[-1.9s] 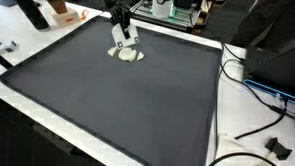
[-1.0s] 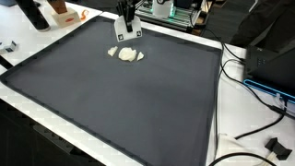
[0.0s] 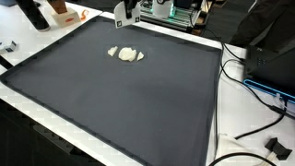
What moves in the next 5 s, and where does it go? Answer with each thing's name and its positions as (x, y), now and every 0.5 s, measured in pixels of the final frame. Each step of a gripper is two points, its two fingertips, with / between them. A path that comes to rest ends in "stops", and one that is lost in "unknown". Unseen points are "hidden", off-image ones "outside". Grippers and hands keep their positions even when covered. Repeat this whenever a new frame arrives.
white scraper with markers: (127, 15) (120, 16) (118, 21) (115, 26) (113, 30) (113, 32) (113, 34) (112, 36) (111, 33) (113, 28) (116, 22)
gripper: (128, 18)/(128, 18) (121, 18)/(121, 19) (118, 24)/(118, 25) (116, 28)/(116, 28) (115, 30)/(115, 31) (115, 32)/(116, 33) (115, 34)/(116, 34) (114, 35)/(114, 36) (111, 32)/(112, 33) (114, 28)/(114, 28) (117, 22)/(118, 22)

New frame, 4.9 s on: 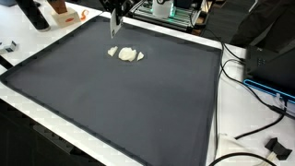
white scraper with markers: (115, 23) (119, 18) (120, 18) (121, 18) (124, 23) (127, 33) (131, 43) (132, 49) (131, 51) (130, 53) (129, 51)
gripper: (116, 24)/(117, 24) (119, 19)/(120, 20) (121, 17)/(122, 17) (121, 16)/(122, 16) (121, 28)/(122, 28) (126, 43)/(127, 43) (131, 47)/(131, 47) (131, 49)/(132, 49) (131, 53)/(132, 53) (130, 54)/(130, 54) (129, 53)/(129, 53)

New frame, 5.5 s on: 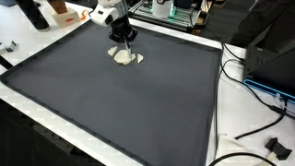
white scraper with markers: (128, 48) (128, 48) (128, 49) (128, 51) (129, 54) (130, 56) (129, 58) (130, 58) (131, 57) (132, 55) (134, 50)
gripper: (128, 48)/(128, 48) (127, 47)/(128, 47) (127, 49)/(128, 48) (127, 51)/(128, 50) (128, 53)/(129, 53) (129, 55)/(129, 55) (128, 55)/(129, 55) (130, 55)/(130, 55) (132, 55)/(132, 54) (133, 54)/(133, 54) (134, 50)/(135, 50)

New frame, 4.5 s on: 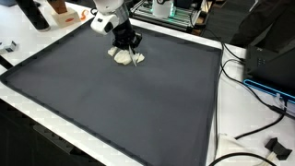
white scraper with markers: (132, 55) (134, 50) (134, 40) (131, 29) (129, 21) (131, 21) (135, 22) (139, 23) (138, 25) (135, 28) (133, 31)
gripper: (133, 54)/(134, 53) (134, 50)/(135, 50) (134, 41)/(134, 41) (131, 30)/(132, 30) (129, 22)/(129, 22) (129, 22)/(130, 22) (136, 25)/(137, 25) (141, 28)/(142, 27) (143, 29)/(143, 28) (140, 32)/(140, 32) (135, 34)/(136, 34)

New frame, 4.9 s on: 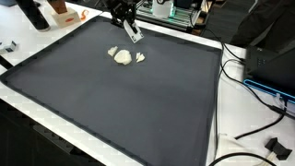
white scraper with markers: (133, 31) (128, 30) (127, 28) (127, 23) (126, 18) (127, 13) (122, 10) (114, 19) (109, 26) (108, 30) (108, 35)
gripper: (136, 34)/(136, 34) (131, 34)/(131, 33) (130, 32)/(130, 32) (128, 27)/(128, 27) (129, 21)/(129, 21) (128, 15)/(128, 15) (123, 11)/(124, 11) (115, 20)/(115, 20) (110, 26)/(110, 27) (109, 31)/(110, 32) (110, 37)/(110, 37)

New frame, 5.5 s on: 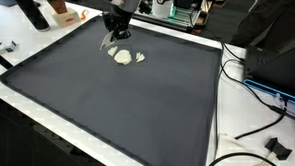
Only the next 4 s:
white scraper with markers: (109, 40) (110, 41) (112, 43) (114, 45) (120, 43) (126, 39) (133, 33) (138, 22) (141, 14)
gripper: (111, 40)/(111, 41) (111, 41)/(112, 42) (113, 43)/(113, 43) (116, 44)/(117, 45) (120, 43)/(121, 43) (127, 41)/(128, 41) (133, 35)/(134, 35) (137, 23)/(138, 23) (140, 13)/(141, 14)

